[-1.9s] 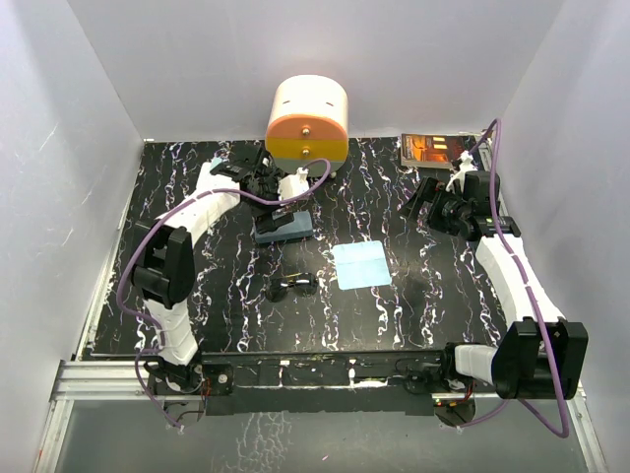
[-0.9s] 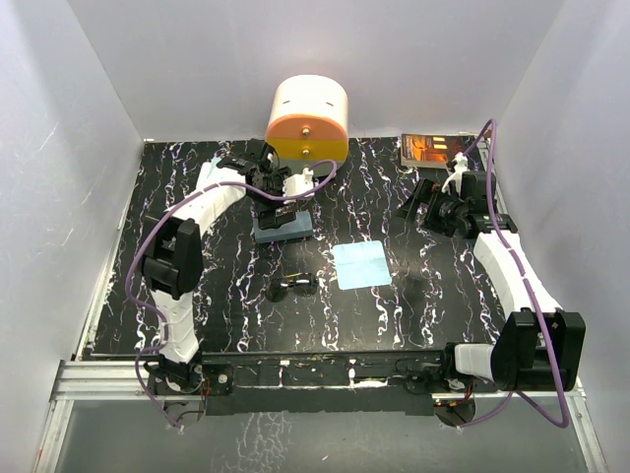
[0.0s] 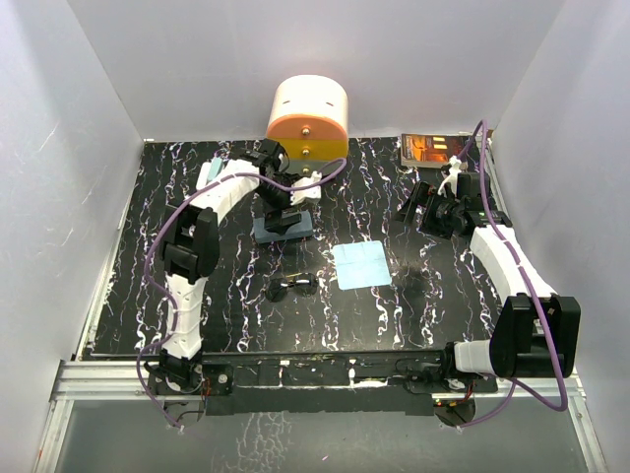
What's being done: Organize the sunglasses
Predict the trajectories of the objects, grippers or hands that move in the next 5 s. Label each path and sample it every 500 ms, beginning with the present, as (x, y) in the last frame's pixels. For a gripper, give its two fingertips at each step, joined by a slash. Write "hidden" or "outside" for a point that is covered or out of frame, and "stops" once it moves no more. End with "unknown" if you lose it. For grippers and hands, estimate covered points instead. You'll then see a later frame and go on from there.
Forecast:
blue-grey glasses case with green lining: (283, 228) (283, 227) (283, 223) (294, 215) (304, 191) (310, 172) (311, 177) (309, 181) stops
robot's left gripper: (285, 208)/(285, 235) (285, 213)/(286, 239) (286, 216)/(287, 236) (288, 225)/(290, 240) (307, 181)/(314, 190) (318, 176)/(319, 173) (317, 180)/(315, 176) (316, 185)/(314, 182) stops
robot's right gripper: (393, 218)/(420, 228) (393, 219)/(420, 228) (393, 222)/(419, 231) (390, 222)/(416, 231) (391, 209)/(413, 215) (343, 215)/(352, 207) (315, 213)/(325, 203) (303, 206)/(313, 195) (302, 201)/(310, 188) (300, 201)/(302, 189) (299, 200)/(301, 192)

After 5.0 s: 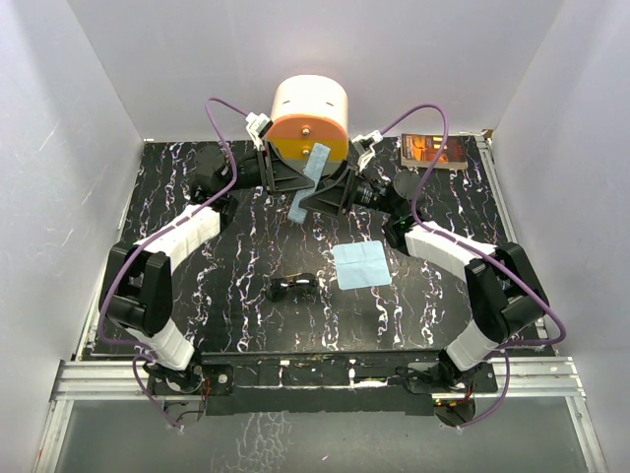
blue-grey glasses case with green lining: (309, 183) (308, 181) (309, 181) (308, 179) (308, 175) (308, 170) (308, 166) (307, 164) (308, 165) (310, 171) (315, 174)
robot's left gripper: (317, 185)/(315, 183) (316, 183)/(314, 181) (316, 185)/(314, 180) (315, 184)/(313, 176) (312, 180)/(310, 170) (309, 177)/(307, 166) (307, 174)/(304, 164) (306, 173)/(303, 164) (306, 174)/(303, 165) (306, 182)/(302, 173) (313, 185)/(307, 182)
robot's right gripper: (299, 200)/(301, 192) (299, 198)/(300, 194) (305, 199)/(301, 197) (309, 194)/(302, 197) (313, 184)/(304, 195) (316, 176)/(306, 190) (321, 165)/(308, 182) (322, 161)/(309, 179) (323, 163)/(309, 181) (329, 164)/(318, 179) (312, 181)/(311, 183)

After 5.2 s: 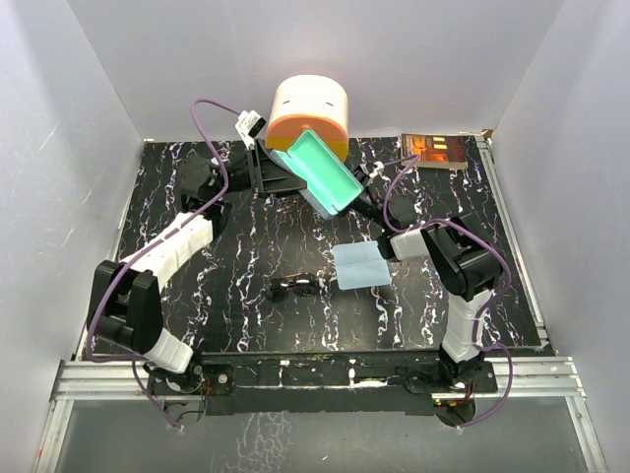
blue-grey glasses case with green lining: (317, 174) (313, 193) (308, 215) (305, 213) (300, 215) (296, 218) (296, 218) (290, 218) (284, 219) (286, 221) (293, 220)
robot's left gripper: (313, 185)/(307, 182) (303, 169)/(311, 173) (294, 221)/(302, 221) (294, 224)/(301, 218) (290, 219)/(297, 211) (286, 222)/(293, 213) (285, 223)/(293, 213) (276, 226)/(291, 216) (264, 218)/(284, 212) (274, 218)/(294, 215) (279, 224)/(284, 224)
robot's right gripper: (314, 183)/(313, 184) (363, 187)/(362, 188) (363, 207)/(362, 209) (362, 217)/(361, 218) (361, 220)/(360, 221) (360, 222)/(360, 224) (360, 220)/(358, 226) stops

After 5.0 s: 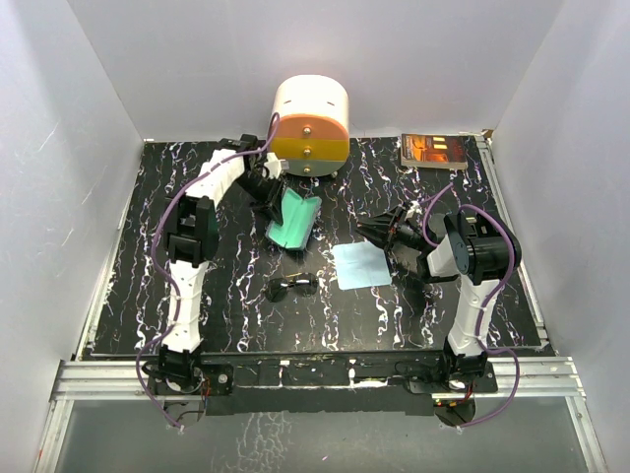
blue-grey glasses case with green lining: (293, 220) (300, 214) (307, 207) (299, 205) stops
robot's left gripper: (280, 225)/(283, 224) (278, 210)/(282, 211) (293, 195)/(294, 199) (284, 189)/(284, 193) (292, 192)/(292, 196) (291, 183)/(292, 206) (293, 170)/(298, 202) (299, 183)/(315, 212) (301, 202)/(323, 223) (308, 218)/(330, 239) (314, 229)/(337, 247)
robot's right gripper: (358, 221)/(356, 227) (358, 221)/(356, 227) (359, 220)/(358, 225) (376, 216)/(374, 222) (376, 217)/(373, 224) (376, 216)/(373, 226) (376, 221)/(373, 232) (387, 205)/(386, 212) (391, 223)/(402, 227) (385, 239)/(397, 241) (385, 238)/(396, 240)

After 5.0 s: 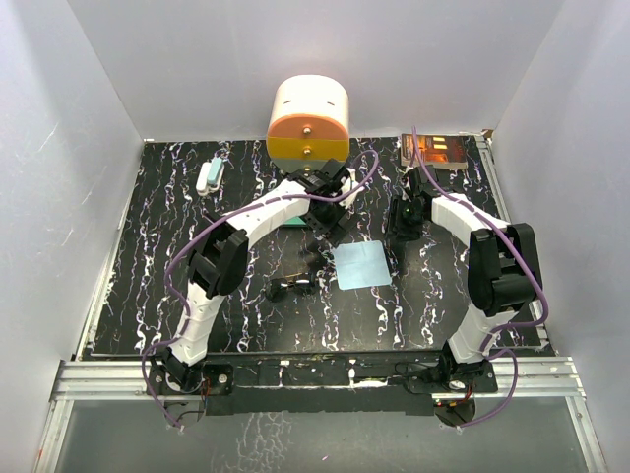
robot's left gripper: (315, 229)/(337, 247) (324, 242)/(346, 259) (322, 245)/(341, 258) (321, 238)/(339, 249) (324, 242)/(340, 250) (328, 243)/(338, 248) (328, 243)/(338, 248) (331, 244)/(338, 248) (337, 247)/(337, 247) stops
robot's right gripper: (385, 237)/(396, 239) (383, 237)/(393, 238) (381, 240)/(391, 242) (380, 239)/(389, 241) (378, 240)/(389, 241) (374, 241)/(384, 241) (373, 239)/(381, 239) (371, 237)/(378, 237) (371, 235)/(381, 236) (374, 242)/(386, 243) (372, 244)/(384, 244)

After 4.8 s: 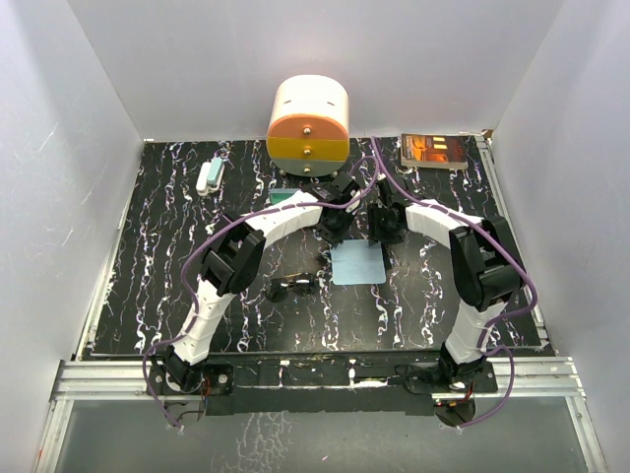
light blue cleaning cloth: (357, 262) (357, 262) (359, 260) (360, 259) (360, 259) (360, 258) (364, 249) (367, 241) (371, 224) (372, 218) (368, 238)
robot's left gripper: (337, 247)/(337, 247) (337, 247)/(338, 247) (337, 247)/(338, 247) (337, 246)/(338, 247) (337, 245)/(337, 246) (335, 245)/(336, 246) (335, 243)/(336, 244) (344, 228)/(345, 229) (350, 209)/(351, 209) (349, 206)/(350, 207) (346, 233)/(346, 233)
robot's right gripper: (370, 244)/(383, 244) (372, 245)/(384, 244) (374, 242)/(376, 242) (374, 238)/(375, 238) (373, 239)/(374, 240) (373, 236)/(375, 236) (374, 233)/(376, 233) (379, 219)/(381, 219) (393, 208)/(395, 208) (393, 201)/(395, 202) (392, 229)/(393, 230)

